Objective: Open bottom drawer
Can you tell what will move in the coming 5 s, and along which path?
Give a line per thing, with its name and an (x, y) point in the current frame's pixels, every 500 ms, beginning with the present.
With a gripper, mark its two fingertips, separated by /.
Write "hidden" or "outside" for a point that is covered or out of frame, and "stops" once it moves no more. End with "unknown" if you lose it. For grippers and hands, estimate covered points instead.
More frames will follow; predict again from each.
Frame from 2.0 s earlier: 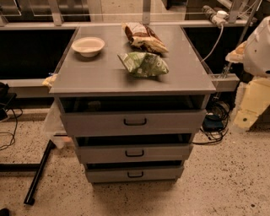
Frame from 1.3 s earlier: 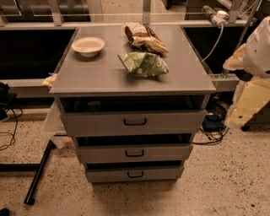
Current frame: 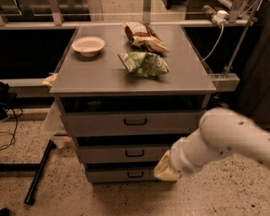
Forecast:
robot gripper with yellow fingers: (155, 170)/(155, 175) (154, 171)/(154, 176) (152, 174)/(152, 178) (149, 175)/(149, 179) (147, 165)/(147, 169) (147, 169)/(147, 172) (150, 172)/(150, 175) (155, 175)/(155, 179) (154, 175)/(154, 179) (157, 174)/(157, 184) (160, 166)/(159, 192)

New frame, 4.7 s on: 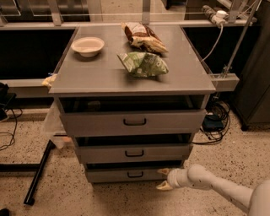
gray drawer with black handle: (135, 173) (135, 173) (135, 173) (135, 173) (135, 173) (135, 173) (135, 173) (135, 173) (135, 174) (135, 176) (135, 178)
robot gripper with yellow fingers: (158, 171)/(157, 188) (162, 163)/(160, 195) (163, 161)/(160, 196) (162, 161)/(160, 194) (162, 162)/(159, 193) (161, 162)/(159, 193) (160, 162)/(160, 194) (160, 163)/(162, 196) (162, 164)/(165, 198) (163, 167)/(168, 202) (166, 172)/(171, 207)

